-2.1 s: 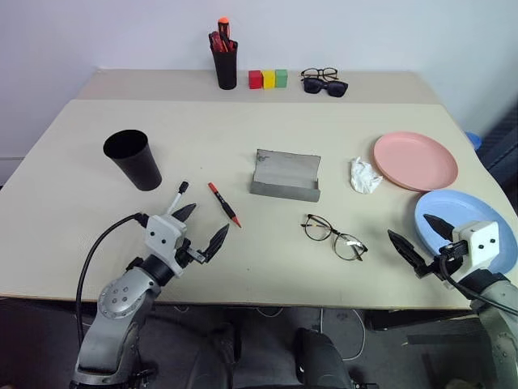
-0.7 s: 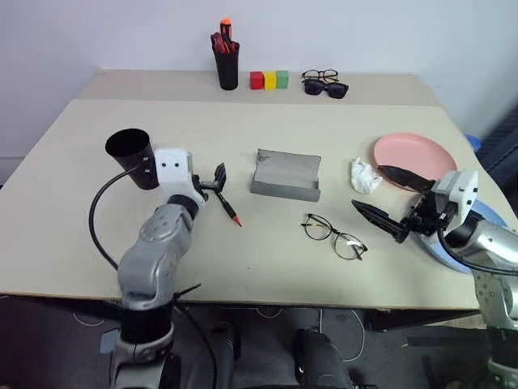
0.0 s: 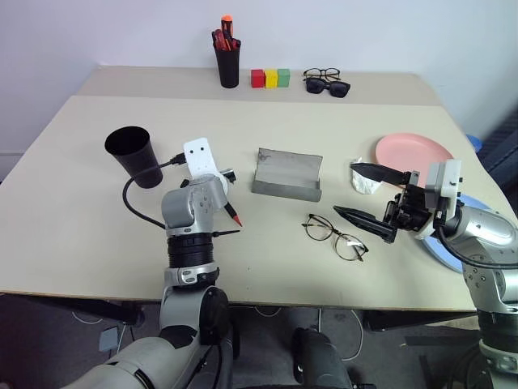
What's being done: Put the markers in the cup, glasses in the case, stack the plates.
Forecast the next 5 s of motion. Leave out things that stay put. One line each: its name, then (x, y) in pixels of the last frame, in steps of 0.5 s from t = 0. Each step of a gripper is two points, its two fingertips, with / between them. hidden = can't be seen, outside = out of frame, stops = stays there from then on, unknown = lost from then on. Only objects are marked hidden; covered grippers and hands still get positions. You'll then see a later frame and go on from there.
blue plate: (467, 233) (466, 233) (471, 237) (475, 240) (475, 240) (475, 240) (471, 237) (456, 228) (466, 233) (463, 231) (460, 230)
left gripper: (190, 185)/(228, 177) (191, 193)/(217, 186) (197, 194)/(212, 191) (201, 192)/(217, 191) (196, 179)/(242, 177) (170, 188)/(209, 174) (180, 188)/(214, 177) (195, 169)/(223, 190) (200, 172)/(203, 205) (211, 182)/(209, 209) (208, 194)/(204, 210)
right gripper: (333, 207)/(350, 165) (335, 211)/(350, 169) (339, 215)/(353, 172) (340, 214)/(355, 172) (341, 212)/(356, 171) (342, 212)/(357, 172) (344, 213)/(360, 172) (345, 210)/(362, 171) (340, 207)/(357, 167) (340, 210)/(360, 171) (343, 212)/(365, 174)

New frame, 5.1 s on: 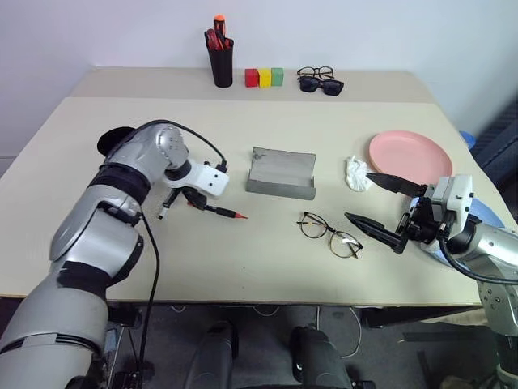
red and black marker: (218, 211) (200, 216) (203, 224) (203, 224) (203, 224) (203, 224) (203, 224) (236, 186) (213, 80) (141, 51) (95, 80)
left gripper: (207, 197)/(203, 210) (197, 195)/(188, 211) (210, 186)/(193, 212) (214, 196)/(184, 210) (218, 206)/(181, 214) (217, 213)/(184, 218) (209, 218)/(192, 220) (247, 184)/(243, 188) (220, 79)/(215, 82) (143, 48)/(138, 50) (100, 73)/(89, 78)
right gripper: (344, 212)/(366, 174) (346, 208)/(367, 170) (347, 210)/(370, 173) (349, 209)/(373, 172) (351, 208)/(377, 172) (351, 207)/(377, 171) (351, 207)/(377, 171) (352, 201)/(379, 165) (337, 194)/(351, 153) (318, 192)/(325, 150) (308, 192)/(312, 150)

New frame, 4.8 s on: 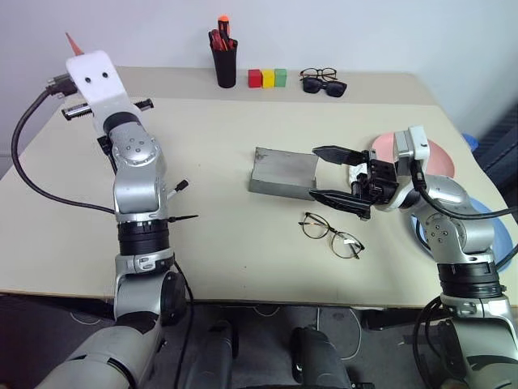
red and black marker: (89, 65) (104, 102) (123, 148) (121, 150) (124, 149) (121, 150) (120, 150) (126, 149) (127, 148) (125, 149) (120, 151)
white marker with black cap: (168, 196) (168, 196) (167, 197) (164, 198) (167, 197) (194, 194) (140, 79) (103, 91) hidden hidden (135, 160)
left gripper: (91, 60)/(85, 63) (114, 94)/(94, 99) (140, 132)/(124, 147) (151, 169)/(183, 191) (162, 182)/(185, 194) (212, 176)/(218, 180) (133, 54)/(144, 53) (88, 63)/(98, 62) (90, 85)/(119, 87) (151, 101)/(179, 109) (262, 174)/(268, 203)
right gripper: (308, 192)/(312, 150) (308, 192)/(312, 151) (308, 193)/(313, 153) (309, 195)/(314, 156) (312, 199)/(319, 159) (314, 195)/(323, 157) (305, 190)/(311, 150) (296, 185)/(303, 145) (304, 183)/(313, 144) (322, 187)/(337, 151) (348, 196)/(370, 162)

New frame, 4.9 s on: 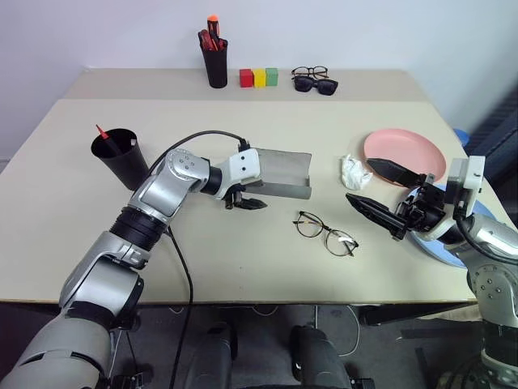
red and black marker: (118, 152) (127, 148) (128, 148) (128, 148) (129, 148) (126, 148) (118, 151) (129, 148) stops
white marker with black cap: (134, 160) (143, 158) (144, 158) (144, 157) (145, 157) (142, 158) (134, 161) (145, 157) stops
gray glasses case: (278, 173) (286, 172) (287, 170) (288, 168) (289, 167) (281, 166) (260, 200) (279, 218) (289, 214) (294, 206) (296, 204)
round thin-framed glasses: (325, 233) (332, 236) (332, 236) (333, 236) (333, 236) (331, 236) (326, 234) (340, 237) (350, 239) (358, 240) (361, 241)
blue plate: (455, 227) (463, 232) (464, 232) (464, 232) (465, 233) (463, 231) (455, 227) (464, 233) stops
left gripper: (261, 171)/(268, 205) (266, 186)/(267, 195) (264, 181)/(264, 190) (262, 176)/(261, 185) (261, 174)/(260, 184) (261, 175)/(261, 183) (234, 204)/(232, 213) (254, 228)/(252, 236) (267, 225)/(265, 233) (274, 216)/(274, 225) (279, 214)/(278, 226)
right gripper: (346, 194)/(367, 160) (356, 204)/(385, 173) (356, 205)/(387, 174) (357, 206)/(388, 175) (359, 206)/(393, 175) (361, 201)/(393, 170) (355, 203)/(384, 171) (352, 203)/(379, 173) (377, 238)/(406, 208) (410, 282)/(441, 251) (414, 287)/(447, 257)

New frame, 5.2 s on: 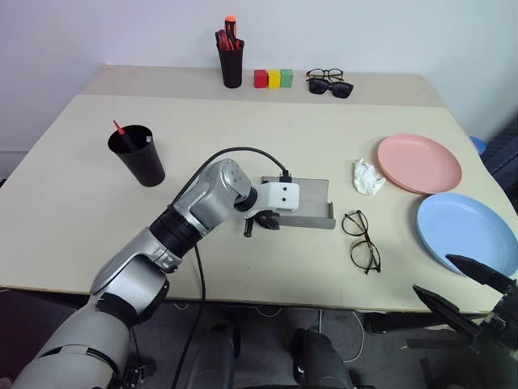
red and black marker: (134, 147) (132, 148) (135, 147) (127, 149) (125, 149) (124, 150) (122, 150) (115, 152) (115, 152) (119, 151) (130, 147)
white marker with black cap: (150, 157) (147, 158) (151, 157) (143, 159) (141, 159) (140, 160) (139, 160) (132, 162) (132, 162) (136, 161) (146, 157)
gray glasses case: (297, 203) (295, 203) (297, 203) (291, 202) (290, 202) (290, 202) (288, 202) (285, 202) (284, 202) (287, 202) (295, 202)
round thin-framed glasses: (362, 241) (360, 241) (363, 241) (357, 240) (357, 239) (356, 237) (353, 216) (337, 163) (293, 186) (287, 204) (294, 204)
blue plate: (469, 236) (467, 235) (469, 237) (462, 232) (461, 231) (459, 230) (457, 230) (454, 228) (453, 228) (457, 229) (465, 234)
left gripper: (280, 213)/(280, 228) (287, 197)/(287, 235) (245, 193)/(248, 229) (241, 201)/(247, 241) (239, 211)/(241, 255) (236, 214)/(235, 259) (236, 208)/(237, 253) (235, 204)/(240, 247) (226, 208)/(232, 250) (223, 185)/(232, 218) (250, 135)/(253, 139)
right gripper: (413, 285)/(446, 255) (403, 276)/(436, 251) (370, 222)/(404, 212) (358, 238)/(390, 235) (344, 236)/(374, 232) (343, 234)/(368, 230) (349, 214)/(356, 211) (334, 164)/(340, 160) (290, 189)/(297, 180) (298, 214)/(319, 187) (338, 226)/(367, 198)

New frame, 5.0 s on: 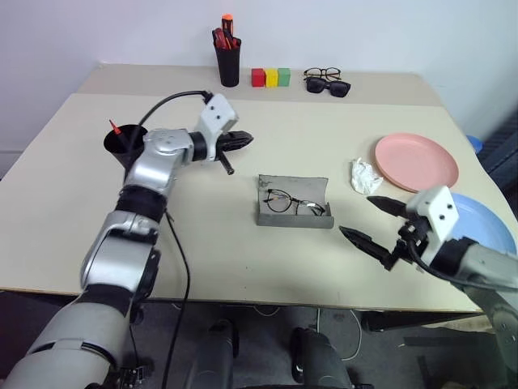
red and black marker: (130, 147) (131, 147) (132, 146) (131, 146) (133, 146) (133, 147) (131, 149) (132, 149) (127, 151) (122, 152) (118, 154)
white marker with black cap: (146, 157) (146, 157) (148, 156) (147, 157) (149, 157) (149, 158) (147, 159) (147, 159) (142, 161) (138, 163) (134, 164)
gray glasses case: (295, 202) (296, 204) (298, 208) (297, 208) (300, 216) (302, 226) (301, 225) (301, 225) (298, 225) (295, 224) (292, 224)
blue plate: (465, 234) (466, 235) (468, 236) (466, 236) (468, 237) (467, 236) (465, 234) (467, 226) (461, 184) (436, 154) (413, 154)
left gripper: (250, 135)/(253, 139) (268, 166)/(270, 171) (282, 200)/(283, 205) (284, 155)/(287, 159) (284, 183)/(286, 187) (304, 212)/(306, 219) (343, 202)/(346, 224) (346, 193)/(355, 230) (341, 189)/(351, 226) (326, 187)/(339, 222) (298, 183)/(314, 213)
right gripper: (338, 226)/(367, 198) (347, 233)/(378, 205) (353, 231)/(387, 206) (353, 224)/(389, 200) (353, 221)/(389, 198) (364, 222)/(402, 202) (404, 237)/(442, 230) (411, 237)/(429, 235) (413, 188)/(424, 185) (386, 158)/(399, 153) (345, 167)/(371, 157)

